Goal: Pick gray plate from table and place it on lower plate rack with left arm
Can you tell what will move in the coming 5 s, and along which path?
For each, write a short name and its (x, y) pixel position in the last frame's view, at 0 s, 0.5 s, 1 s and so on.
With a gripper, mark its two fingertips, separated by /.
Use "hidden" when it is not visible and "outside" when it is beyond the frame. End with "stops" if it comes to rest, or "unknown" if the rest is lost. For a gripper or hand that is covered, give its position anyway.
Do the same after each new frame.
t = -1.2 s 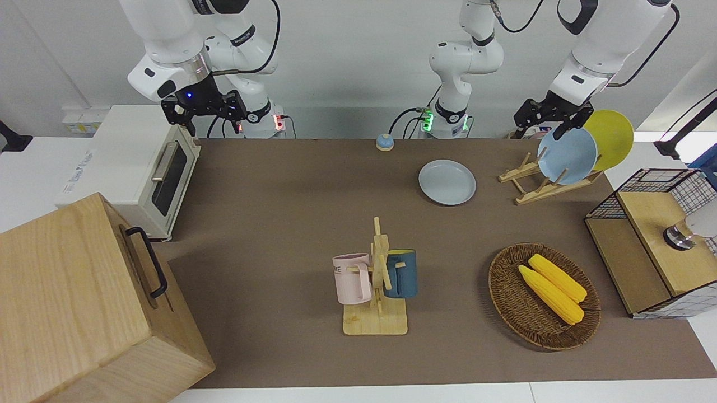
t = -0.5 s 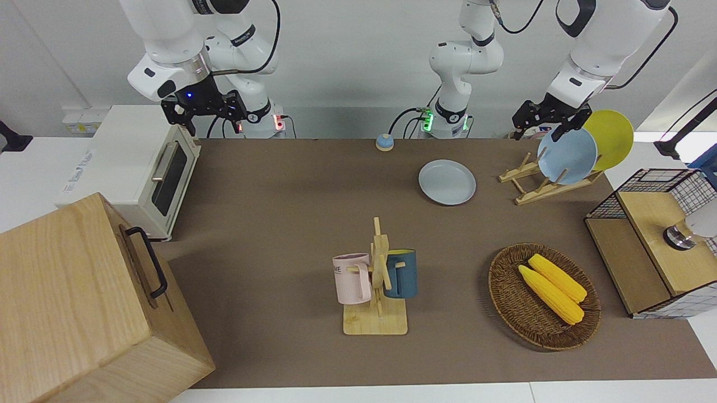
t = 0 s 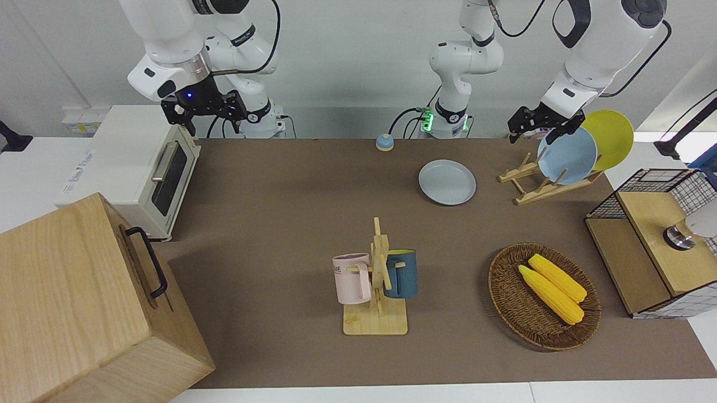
gray plate: (447, 181) (447, 181) (447, 181) (447, 181) (447, 181) (447, 181) (446, 182) (447, 185) (451, 184) (459, 174) (468, 160)
right gripper: (512, 141)/(548, 143) (507, 146)/(542, 148) (493, 163)/(525, 164) (478, 175)/(507, 175) (465, 180)/(494, 180) (461, 184)/(482, 185) (465, 185)/(473, 187) (468, 185)/(472, 187) (475, 180)/(478, 183) (486, 169)/(489, 172) (497, 155)/(499, 158)

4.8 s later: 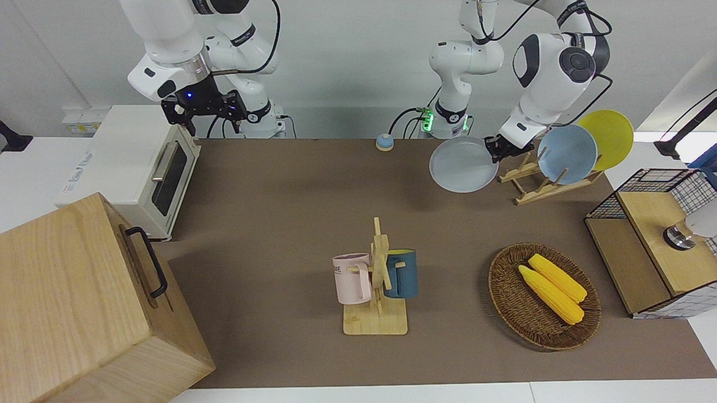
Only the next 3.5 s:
gray plate: (464, 163) (476, 155) (520, 148) (528, 151) (537, 155) (542, 159) (537, 166) (533, 170)
right gripper: (493, 159)/(495, 162) (504, 149)/(508, 152) (543, 139)/(547, 141) (550, 140)/(553, 142) (557, 140)/(560, 143) (561, 142)/(564, 144) (555, 146)/(558, 148) (551, 149)/(555, 151)

